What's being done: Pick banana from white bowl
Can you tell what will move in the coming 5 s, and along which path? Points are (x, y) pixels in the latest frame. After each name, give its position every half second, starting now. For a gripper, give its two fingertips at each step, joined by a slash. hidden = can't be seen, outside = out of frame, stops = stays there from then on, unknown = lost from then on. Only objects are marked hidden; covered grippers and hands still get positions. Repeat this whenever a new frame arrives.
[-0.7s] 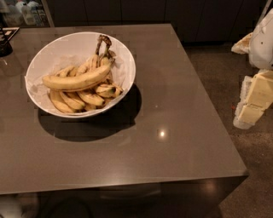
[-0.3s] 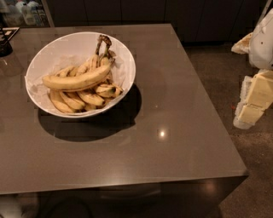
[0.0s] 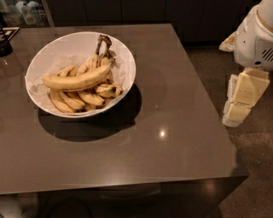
robot gripper: (229, 124)/(220, 48) (207, 123)/(191, 51) (191, 118)/(179, 49) (177, 112)/(170, 46) (157, 108)/(151, 44) (137, 105)/(131, 43) (123, 103)/(116, 44) (111, 102)/(103, 45) (99, 100)/(91, 47) (93, 98)/(86, 49) (90, 96)/(84, 51)

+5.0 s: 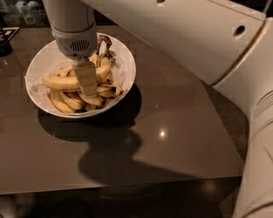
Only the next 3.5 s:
yellow banana: (78, 80) (78, 80) (78, 81) (78, 81) (79, 79) (82, 72) (87, 72) (91, 74)
robot gripper: (90, 96)/(84, 51) (92, 97)/(86, 57) (92, 96)/(87, 64) (92, 93)/(88, 72) (92, 89)/(89, 73) (97, 84)/(96, 68) (105, 87)/(104, 69) (110, 92)/(110, 72)

